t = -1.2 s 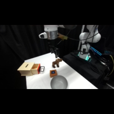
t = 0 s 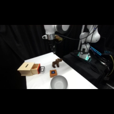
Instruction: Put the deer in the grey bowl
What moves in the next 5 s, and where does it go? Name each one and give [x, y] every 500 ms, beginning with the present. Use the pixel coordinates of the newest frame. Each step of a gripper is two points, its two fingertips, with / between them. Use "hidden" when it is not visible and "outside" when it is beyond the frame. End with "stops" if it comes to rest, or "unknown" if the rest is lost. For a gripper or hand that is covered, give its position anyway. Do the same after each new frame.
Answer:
brown plush deer: [57, 63] [57, 63] [57, 63] [57, 63] [57, 63] [57, 63] [57, 63] [56, 62] [56, 62] [55, 58] [54, 55]
robot gripper: [55, 54]/[52, 51] [55, 55]/[53, 52] [56, 58]/[54, 56] [56, 61]/[54, 58] [56, 62]/[54, 59] [56, 63]/[55, 60] [56, 63]/[55, 61] [55, 63]/[55, 61] [55, 62]/[54, 60] [54, 58]/[54, 57] [53, 56]/[53, 55]

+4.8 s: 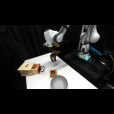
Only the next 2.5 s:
brown plush deer: [55, 55] [54, 55] [57, 60] [58, 68] [58, 75] [61, 82]
robot gripper: [53, 56]/[53, 55] [53, 56]/[53, 55] [57, 60]/[56, 59] [58, 67]/[57, 66] [59, 74]/[58, 73] [63, 82]/[62, 81]

